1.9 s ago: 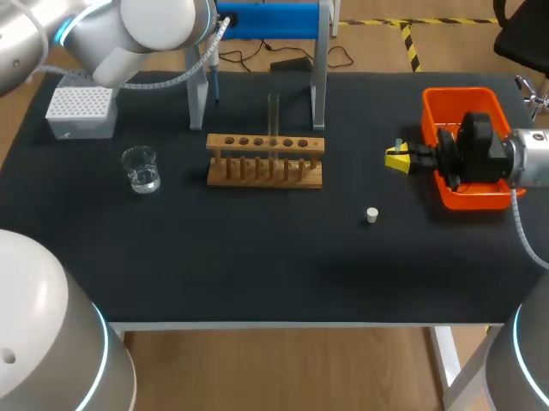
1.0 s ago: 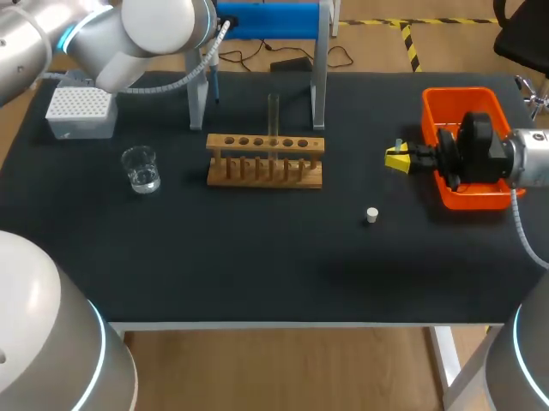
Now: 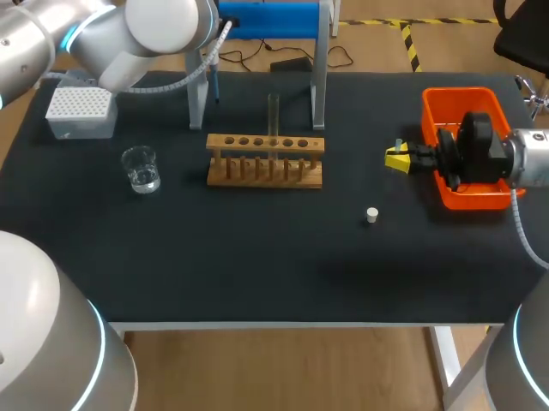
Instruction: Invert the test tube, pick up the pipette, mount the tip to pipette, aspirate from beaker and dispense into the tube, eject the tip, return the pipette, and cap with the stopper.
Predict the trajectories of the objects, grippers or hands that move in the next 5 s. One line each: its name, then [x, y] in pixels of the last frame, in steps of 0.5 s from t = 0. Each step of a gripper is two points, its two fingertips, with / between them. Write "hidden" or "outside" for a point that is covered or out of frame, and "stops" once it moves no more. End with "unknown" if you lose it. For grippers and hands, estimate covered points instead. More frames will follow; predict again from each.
white and blue pipette: [212, 48] [212, 48] [214, 47] [213, 43] [209, 24] [214, 19] [203, 21] [190, 26] [210, 23] [247, 22] [256, 27]
robot's left gripper: [201, 22]/[222, 22] [203, 23]/[222, 24] [206, 25]/[217, 25] [205, 18]/[216, 18] [204, 1]/[215, 2] outside outside outside/[202, 3] outside/[229, 2] outside [269, 8]/[269, 18]

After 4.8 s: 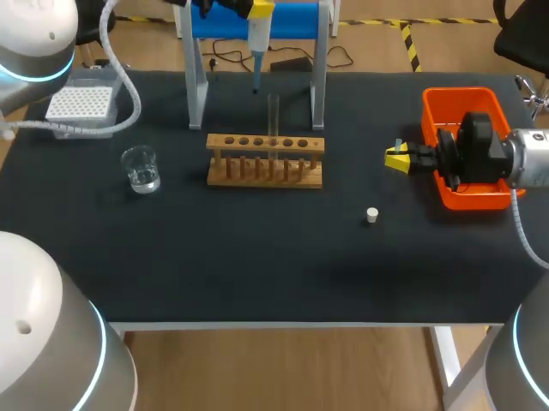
white and blue pipette: [261, 25] [249, 31] [239, 37] [239, 35] [239, 34] [239, 34] [239, 36] [239, 40] [239, 48] stops
robot's left gripper: outside/[273, 8] [261, 10]/[260, 19] [251, 11]/[249, 20] [251, 9]/[249, 18] [251, 9]/[249, 18] [251, 9]/[249, 18] [251, 9]/[249, 18] [249, 14]/[248, 23] [251, 24]/[249, 33] stops

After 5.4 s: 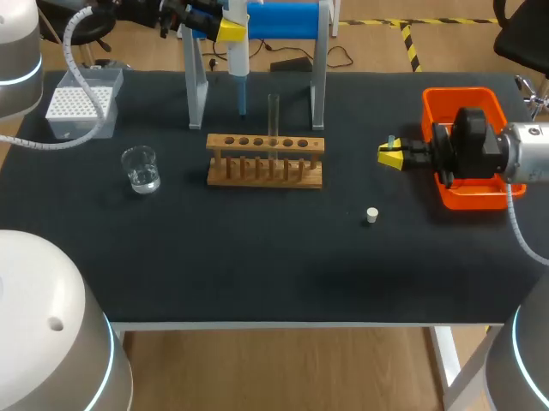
translucent blue pipette tip: [389, 149] [361, 151] [334, 152] [311, 150] [310, 150] [308, 149] [300, 146] [283, 141] [268, 133] [254, 132] [247, 132]
robot's right gripper: [376, 156]/[376, 154] [346, 158]/[345, 156] [321, 157]/[321, 155] [297, 156]/[297, 154] [296, 155]/[296, 153] [296, 155]/[296, 153] [286, 153]/[286, 151] [271, 148]/[271, 146] [255, 138]/[255, 136] [241, 138]/[241, 136] [234, 137]/[234, 135]

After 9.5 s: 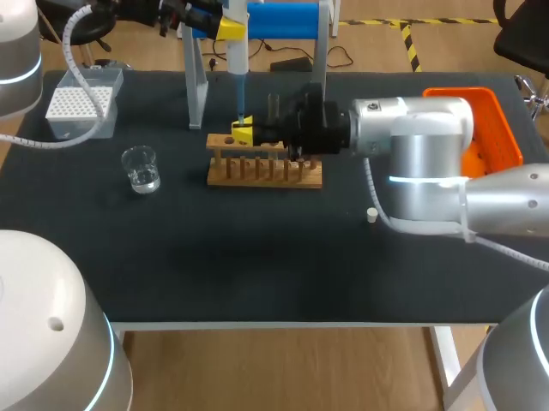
white and blue pipette: [238, 46] [238, 44] [238, 42] [237, 44] [237, 47] [237, 48] [237, 48] [237, 48] [208, 50] [172, 53] [130, 58]
translucent blue pipette tip: [241, 126] [241, 124] [242, 121] [242, 123] [241, 126] [241, 128] [241, 128] [241, 128] [216, 130] [184, 133] [150, 135]
robot's left gripper: [248, 21]/[246, 30] [248, 20]/[246, 29] [248, 17]/[246, 26] [248, 21]/[246, 30] [248, 21]/[246, 30] [248, 21]/[246, 30] [248, 21]/[246, 30] [248, 21]/[246, 30] [237, 21]/[235, 30] [180, 26]/[178, 35] [138, 33]/[136, 41]
robot's right gripper: [228, 132]/[228, 130] [228, 130]/[228, 128] [228, 125]/[228, 123] [228, 125]/[229, 114] [239, 156]/[242, 127] [246, 160]/[248, 130] stops

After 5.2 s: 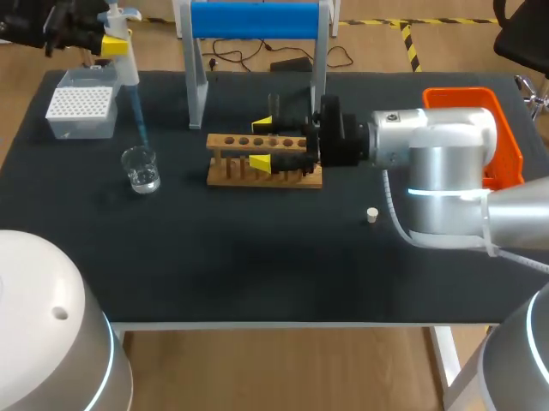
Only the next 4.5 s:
white and blue pipette: [124, 61] [118, 65] [113, 67] stops
robot's left gripper: [130, 37]/[128, 45] [124, 42]/[122, 50] [118, 46]/[116, 53] stops
robot's right gripper: [247, 159]/[249, 130] [247, 159]/[249, 130] [247, 159]/[249, 130] [247, 159]/[249, 130] [247, 159]/[249, 130] [226, 162]/[231, 132] [191, 167]/[204, 137] [170, 177]/[184, 145] [157, 181]/[175, 151] [149, 183]/[168, 153]

